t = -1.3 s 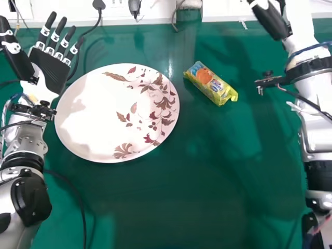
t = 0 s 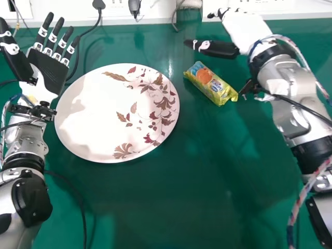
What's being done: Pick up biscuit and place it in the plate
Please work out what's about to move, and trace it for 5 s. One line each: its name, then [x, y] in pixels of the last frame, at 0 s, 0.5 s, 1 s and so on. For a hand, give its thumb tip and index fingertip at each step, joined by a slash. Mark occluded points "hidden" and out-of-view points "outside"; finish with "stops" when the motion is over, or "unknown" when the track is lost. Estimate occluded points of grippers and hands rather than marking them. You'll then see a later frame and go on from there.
yellow biscuit packet: [211, 84] [211, 84] [211, 84] [211, 84] [211, 84] [207, 84] [208, 81] [209, 78] [210, 68] [211, 56] [198, 35]
left robot hand: [0, 20]/[51, 13] [0, 22]/[48, 13] [0, 24]/[45, 12] [0, 26]/[43, 10] [0, 24]/[38, 5] [0, 22]/[29, 0] [0, 25]/[25, 0] [0, 28]/[22, 0] [0, 31]/[26, 2] [0, 34]/[32, 4] [0, 34]/[37, 8]
right robot hand: [185, 43]/[209, 16] [185, 57]/[208, 31] [186, 71]/[208, 45] [186, 82]/[209, 56] [193, 94]/[214, 66] [193, 98]/[214, 70] [196, 90]/[215, 69] [198, 83]/[216, 68] [198, 71]/[218, 56] [198, 57]/[220, 42] [186, 38]/[211, 20]

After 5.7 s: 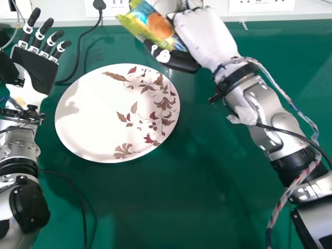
yellow biscuit packet: [158, 34] [127, 52] [108, 75] [114, 94] [116, 103] stops
left robot hand: [0, 34]/[37, 9] [0, 33]/[33, 4] [0, 32]/[29, 0] [0, 30]/[25, 0] [0, 29]/[23, 0] [0, 28]/[24, 0] [0, 27]/[22, 0] [0, 28]/[22, 0] [0, 32]/[20, 0] [0, 37]/[19, 0] [0, 44]/[23, 8]
right robot hand: [146, 42]/[169, 18] [119, 63]/[135, 38] [101, 87]/[113, 62] [104, 103]/[115, 80] [106, 112]/[115, 88] [109, 104]/[116, 75] [110, 70]/[115, 34] [122, 40]/[140, 8] [184, 19]/[188, 2] [258, 0]/[239, 0] [304, 0]/[252, 0]

